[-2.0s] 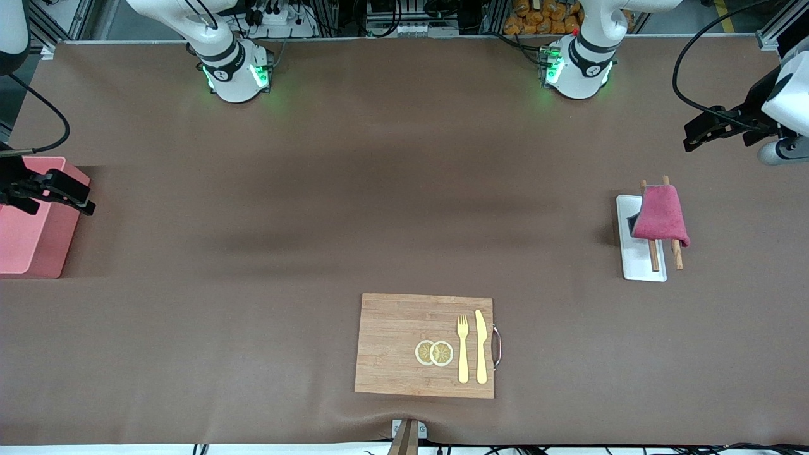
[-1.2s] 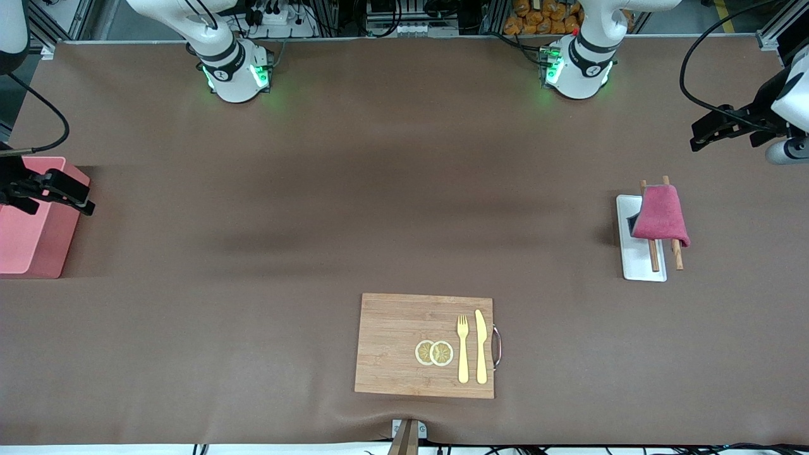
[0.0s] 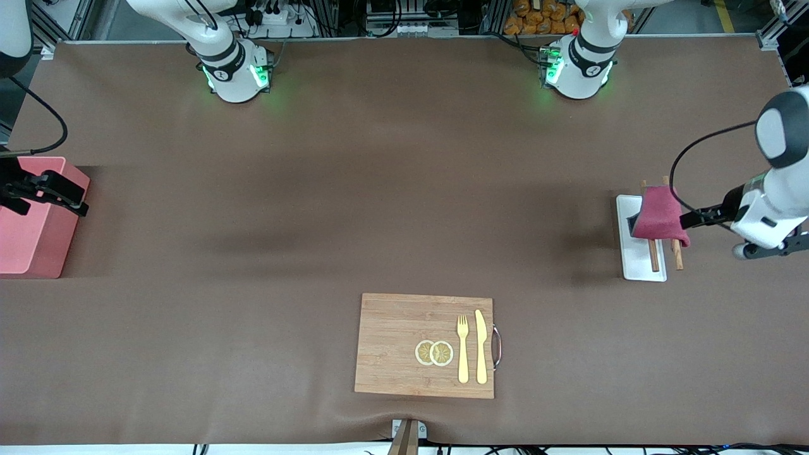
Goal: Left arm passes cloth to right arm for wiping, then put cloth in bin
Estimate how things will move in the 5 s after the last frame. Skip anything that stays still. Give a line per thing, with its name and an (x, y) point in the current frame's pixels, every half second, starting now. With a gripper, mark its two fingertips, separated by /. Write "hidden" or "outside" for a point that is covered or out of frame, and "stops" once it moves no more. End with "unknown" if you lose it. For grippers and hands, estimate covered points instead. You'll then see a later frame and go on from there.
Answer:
pink cloth: (660, 214) (660, 214) (660, 214) (660, 214) (659, 215) (659, 214) (654, 208) (584, 191) (436, 174) (336, 182) (312, 183)
robot's left gripper: (684, 226)/(726, 218) (668, 235)/(704, 227) (663, 230)/(690, 225) (666, 229)/(680, 226) (673, 227)/(678, 226) (675, 227)/(677, 226) (671, 219)/(674, 219) (606, 200)/(609, 200) (437, 178)/(440, 178) (341, 191)/(343, 191) (320, 189)/(322, 188)
robot's right gripper: (29, 210)/(83, 212) (24, 213)/(79, 215) (28, 215)/(83, 216) (40, 215)/(93, 217) (45, 218)/(96, 221) (48, 218)/(96, 221) (68, 209)/(108, 218) (134, 192)/(161, 214) (217, 186)/(230, 223) (271, 189)/(283, 229) (291, 190)/(304, 230)

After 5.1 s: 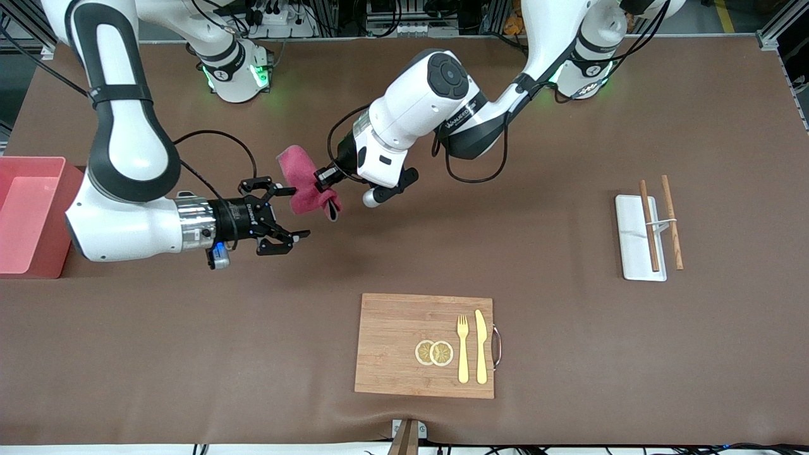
pink cloth: (306, 183) (309, 184) (311, 185) (307, 196) (290, 219) (259, 237) (209, 244) (173, 247) (170, 250) (167, 254) (229, 254)
robot's left gripper: (319, 188)/(321, 187) (319, 188)/(321, 187) (319, 188)/(320, 187) (317, 189)/(319, 188) (309, 193)/(329, 182) (360, 211)/(391, 190) (474, 223)/(507, 198) (616, 224)/(659, 206) (673, 206)/(719, 194) (666, 193)/(713, 182) (673, 187)/(723, 178)
robot's right gripper: (297, 191)/(310, 230) (307, 194)/(317, 221) (314, 201)/(315, 202) (300, 209)/(300, 209) (263, 222)/(264, 223) (249, 227)/(249, 228) (189, 234)/(190, 235) (109, 232)/(109, 232) (61, 236)/(61, 236) (104, 244)/(105, 244) (199, 246)/(200, 247)

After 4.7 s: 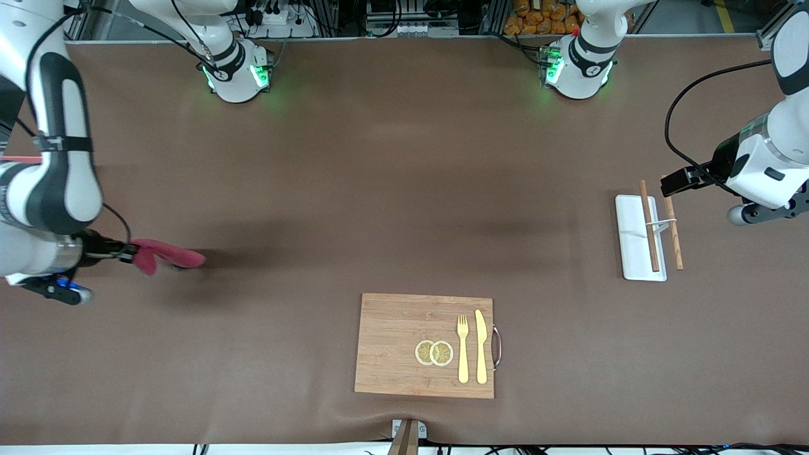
pink cloth: (166, 255) (252, 253) (202, 245) (152, 237) (97, 227) (24, 205) (9, 207) (14, 220) (18, 225) stops
robot's left gripper: (666, 192)/(713, 181) (686, 177)/(739, 171) (696, 164)/(752, 159) (695, 165)/(750, 160) (687, 163)/(741, 158) (681, 157)/(734, 151) (679, 156)/(731, 151) (677, 156)/(729, 151) (678, 156)/(731, 151) (683, 155)/(736, 150) (687, 150)/(741, 145)
robot's right gripper: (133, 247)/(133, 248) (236, 241)/(237, 242) (281, 234)/(282, 234) (208, 232)/(208, 232) (60, 216)/(61, 216) outside outside outside outside/(4, 224) outside outside

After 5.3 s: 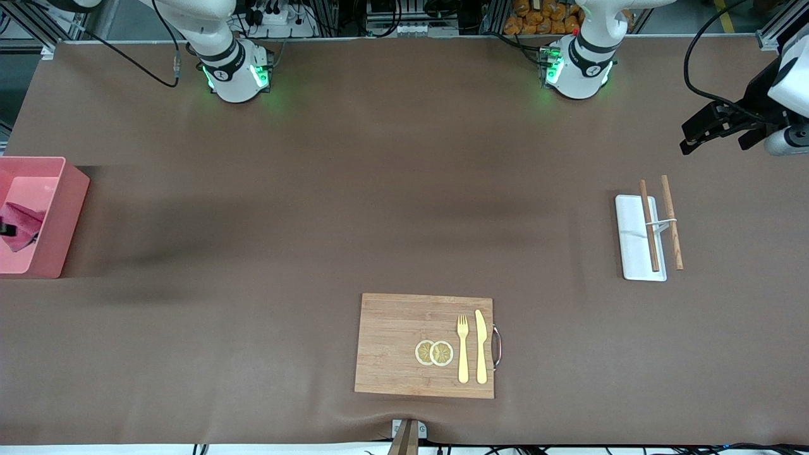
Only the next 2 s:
robot's right gripper: outside/(14, 232) (26, 243)/(71, 241) (16, 221)/(63, 221) (2, 154)/(53, 156) (9, 152)/(60, 154)

